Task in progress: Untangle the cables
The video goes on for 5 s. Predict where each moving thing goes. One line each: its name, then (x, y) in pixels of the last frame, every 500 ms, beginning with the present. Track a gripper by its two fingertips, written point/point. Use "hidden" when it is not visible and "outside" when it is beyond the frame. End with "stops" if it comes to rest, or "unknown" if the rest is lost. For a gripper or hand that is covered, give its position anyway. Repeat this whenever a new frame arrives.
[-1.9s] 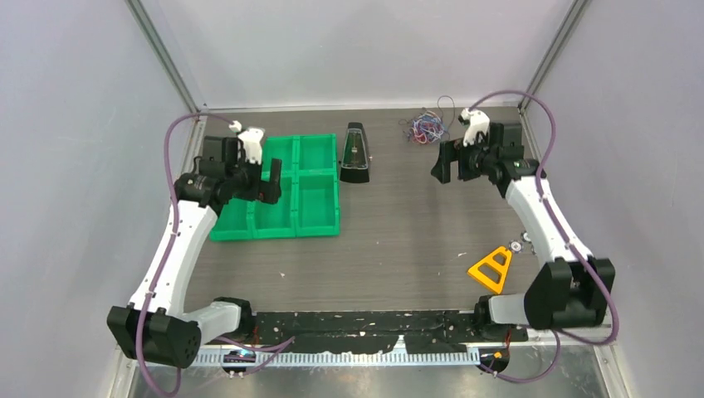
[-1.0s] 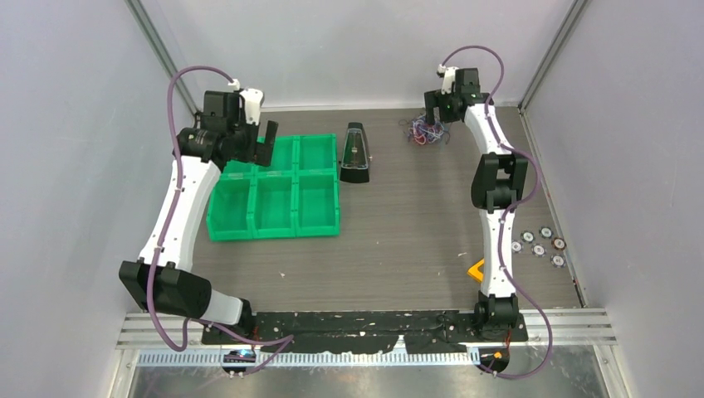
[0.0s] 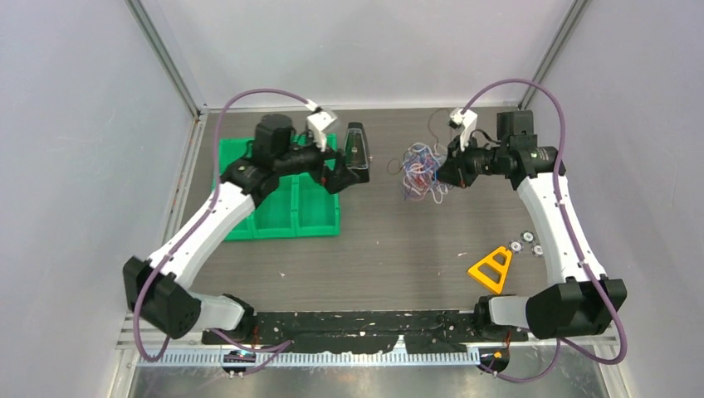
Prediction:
white cable: (422, 171) (413, 186) (395, 192) (377, 199) (366, 170) (374, 139) (389, 165) (381, 191) (370, 217) (365, 235) (366, 236)
white cable: (425, 176) (415, 188) (404, 190) (397, 192) (382, 185) (351, 195) (389, 177) (377, 198) (361, 222) (351, 243) (352, 247)
red cable: (420, 177) (416, 194) (435, 184) (457, 177) (470, 192) (467, 198) (456, 172) (449, 182) (442, 195) (437, 205) (438, 208)
blue cable: (421, 170) (413, 187) (395, 194) (388, 198) (375, 183) (355, 161) (389, 170) (381, 195) (370, 222) (365, 243) (367, 245)
dark brown cable: (422, 156) (410, 182) (433, 167) (461, 165) (462, 193) (454, 202) (449, 183) (447, 189) (446, 198) (445, 204) (447, 208)
robot's left gripper: (341, 157)/(360, 179) (404, 199)/(404, 200) (356, 205)/(356, 206) (337, 221)/(338, 222) (345, 171)/(346, 173) (345, 119)/(346, 121) (378, 162)/(379, 163) (382, 194)/(382, 195) (372, 205)/(374, 218) (359, 191)/(365, 222) (359, 199)/(368, 228)
robot's right gripper: (433, 177)/(434, 176) (426, 190)/(426, 189) (466, 158)/(466, 158) (524, 136)/(525, 136) (529, 170)/(530, 169) (488, 171)/(489, 171) (477, 142)/(478, 142) (466, 134)/(487, 124) (444, 182)/(466, 171) (448, 209)/(467, 198) (428, 202)/(448, 189)

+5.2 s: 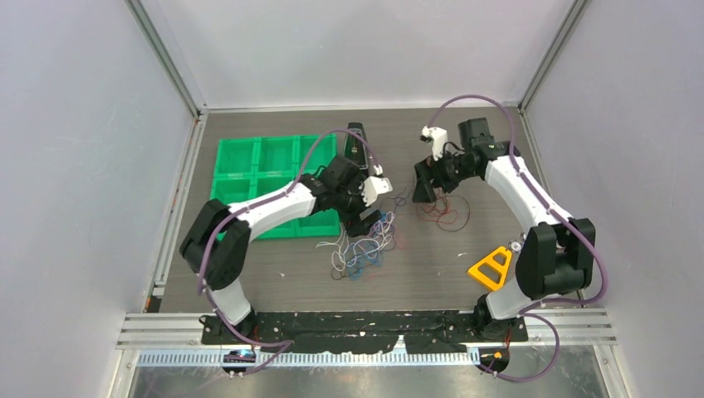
white cable: (366, 236) (368, 217) (359, 187) (342, 158) (331, 147) (335, 169) (310, 101) (262, 76) (208, 83) (242, 113) (278, 106)
white cable: (352, 247) (352, 250) (355, 250) (359, 244) (365, 236) (365, 236) (363, 233) (371, 226) (409, 218) (414, 227) (415, 230)
blue cable: (367, 245) (365, 240) (365, 239) (372, 234) (381, 228) (377, 228) (372, 220) (382, 202) (383, 206) (374, 232) (381, 228)
robot's left gripper: (359, 208)/(368, 233) (374, 187)/(374, 188) (355, 122)/(356, 123) (304, 72)/(305, 73) (296, 84)/(297, 85) (327, 117)/(328, 118) (274, 31)/(275, 33) outside outside outside outside
robot's right gripper: (413, 200)/(431, 187) (379, 219)/(394, 209) (371, 219)/(373, 217) (372, 215)/(378, 210) (394, 195)/(407, 183) (382, 210)/(398, 188) (360, 211)/(369, 201) (391, 212)/(391, 212) (437, 216)/(438, 216) (412, 202)/(430, 188) (312, 213)/(319, 186)

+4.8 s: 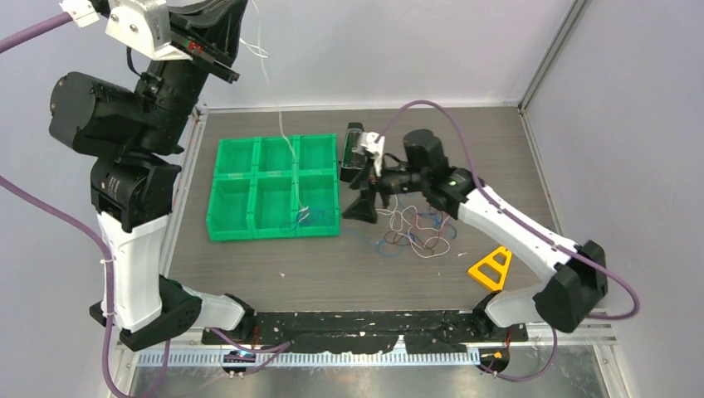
white cable: (277, 108) (279, 103) (283, 108) (295, 97) (313, 143) (343, 224) (324, 251) (319, 257) (314, 263) (315, 258) (316, 256)
blue cable: (380, 229) (383, 225) (382, 231) (390, 232) (404, 222) (411, 217) (410, 216) (410, 213) (409, 210) (399, 222) (406, 225)
robot's left gripper: outside outside outside outside (232, 24)/(234, 25) (323, 228)/(323, 229) (346, 195)/(354, 227) (369, 214)/(370, 215) (347, 215)/(347, 216) (358, 190)/(358, 191) (365, 190)/(365, 191)
robot's right gripper: (343, 213)/(350, 186) (301, 192)/(314, 172) (318, 194)/(327, 161) (322, 222)/(323, 218) (383, 221)/(384, 220) (396, 192)/(396, 191) (394, 187)/(395, 186) (401, 179)/(402, 178) (433, 173)/(435, 171) (402, 220)/(412, 194) (365, 208)/(374, 188)

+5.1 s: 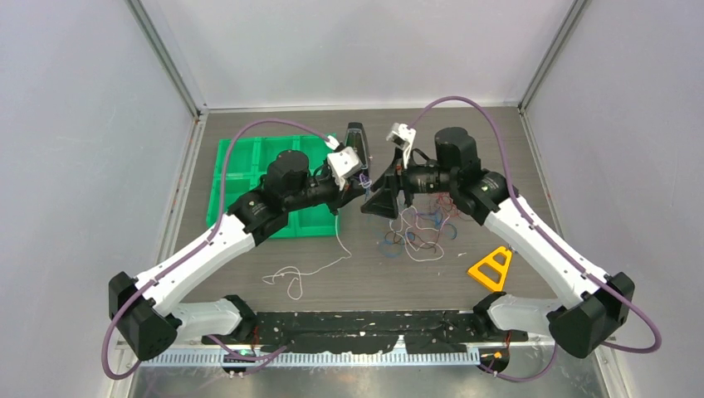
white cable: (316, 256) (310, 244) (305, 231) (299, 262) (297, 277) (294, 291) (282, 246) (265, 181) (248, 161) (264, 155) (275, 156)
robot's left gripper: (365, 189)/(366, 190) (348, 175)/(349, 176) (319, 165)/(320, 166) (299, 233)/(300, 235) (285, 250)/(289, 277) (287, 267)/(287, 274) (296, 216)/(296, 217) (230, 81)/(231, 82) (233, 58)/(234, 58) (242, 43)/(243, 43) (221, 35)/(222, 36)
robot's right gripper: (362, 208)/(371, 188) (409, 191)/(410, 191) (443, 198)/(444, 198) (436, 213)/(441, 209) (434, 209)/(443, 202) (434, 210)/(443, 202) (433, 207)/(442, 200) (431, 201)/(441, 195) (386, 188)/(402, 169) (281, 198)/(288, 170) (284, 191)/(284, 190)

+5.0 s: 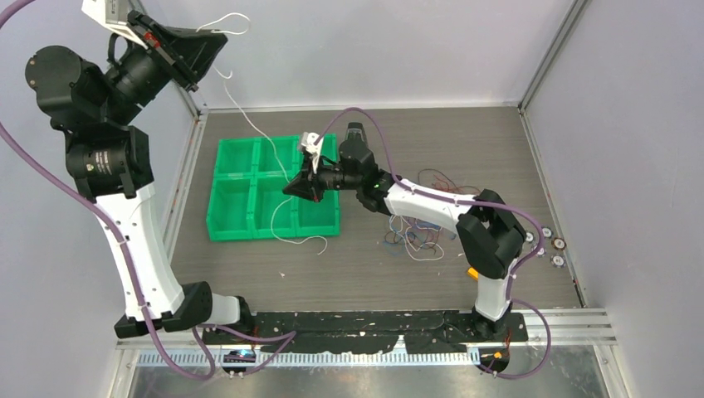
white cable: (273, 154) (290, 171) (303, 183) (315, 189) (316, 190) (312, 158) (321, 146) (308, 120) (316, 146) (318, 151) (318, 155)
robot's left gripper: (223, 32)/(224, 32) (296, 170)/(296, 171) (295, 163)/(297, 165) (310, 165)/(315, 173) (308, 161)/(309, 162) (299, 122)/(300, 122) (287, 75)/(287, 75) (299, 84)/(299, 84) (303, 112)/(304, 112) (308, 124)/(309, 124) (314, 155)/(314, 155)
robot's right gripper: (283, 191)/(283, 190) (295, 141)/(296, 140) (299, 153)/(299, 152) (302, 152)/(302, 152) (325, 153)/(325, 152) (326, 174)/(331, 162) (355, 163)/(367, 147) (379, 153)/(395, 139) (391, 150)/(408, 138) (395, 154)/(412, 143) (401, 161)/(419, 150)

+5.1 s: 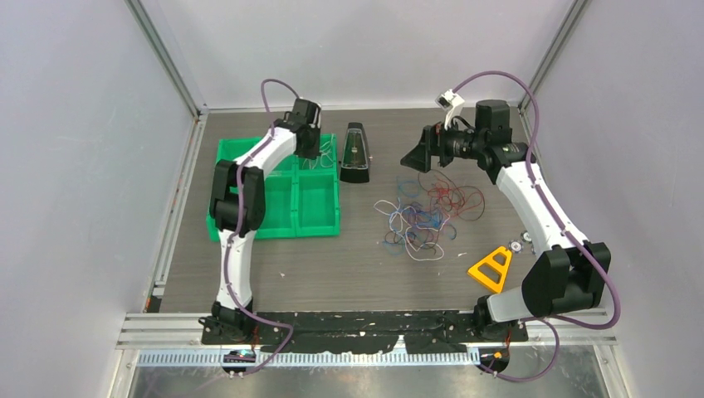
white cable: (410, 229) (410, 229) (410, 229) (409, 224) (408, 221) (404, 204) (395, 183) (406, 166) (422, 177) stops
blue cable: (416, 218) (416, 218) (416, 218) (418, 220) (421, 222) (420, 220) (419, 214) (421, 206) stops
robot's left gripper: (313, 156)/(314, 157) (294, 113)/(321, 117) (301, 135)/(326, 147) (330, 162)/(344, 184) (382, 170)/(386, 198) (389, 170)/(389, 171) (355, 130)/(356, 130) (342, 162)/(352, 178) (388, 145)/(397, 175) (419, 156)/(421, 160) (423, 152)/(424, 153)
robot's right gripper: (402, 161)/(419, 151) (408, 177)/(426, 163) (388, 207)/(403, 193) (390, 197)/(390, 197) (392, 195)/(392, 194) (388, 210)/(393, 192) (396, 196)/(396, 195) (403, 151)/(404, 150) (402, 131)/(403, 131) (403, 123)/(403, 123) (405, 125)/(411, 119)

